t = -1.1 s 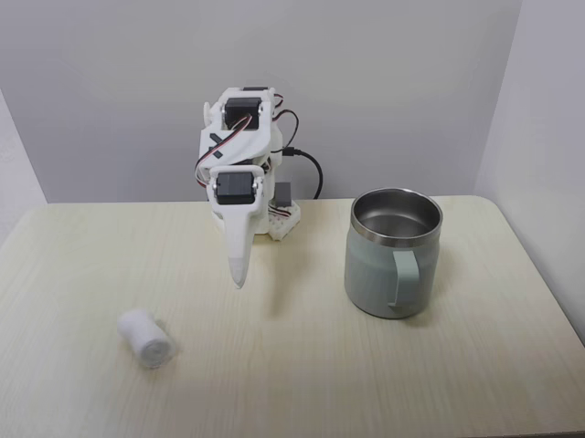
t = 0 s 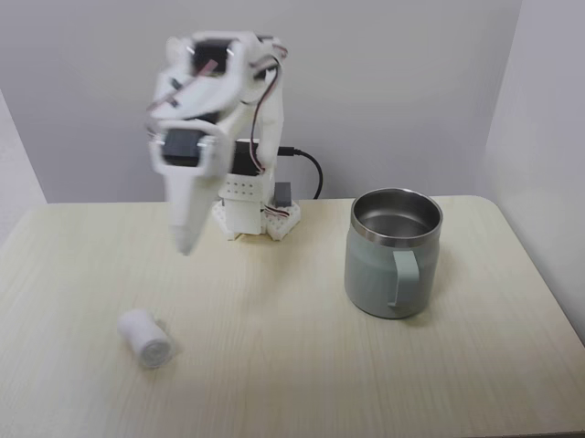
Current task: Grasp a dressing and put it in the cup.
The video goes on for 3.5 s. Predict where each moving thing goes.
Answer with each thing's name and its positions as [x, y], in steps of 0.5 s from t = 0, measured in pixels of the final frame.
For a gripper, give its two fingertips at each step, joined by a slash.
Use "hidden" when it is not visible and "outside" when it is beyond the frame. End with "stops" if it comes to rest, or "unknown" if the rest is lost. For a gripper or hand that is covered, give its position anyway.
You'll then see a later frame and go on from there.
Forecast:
white gauze roll: [146, 339] [146, 339] [146, 339] [160, 321] [176, 258] [324, 201] [397, 170] [387, 195]
white robot gripper: [185, 255]/[189, 246] [85, 313]/[142, 291] [119, 359]/[168, 318] [151, 339]/[169, 318] [169, 276]/[185, 260] [328, 215]/[320, 206] [413, 180]/[388, 176] [402, 202]/[378, 200]

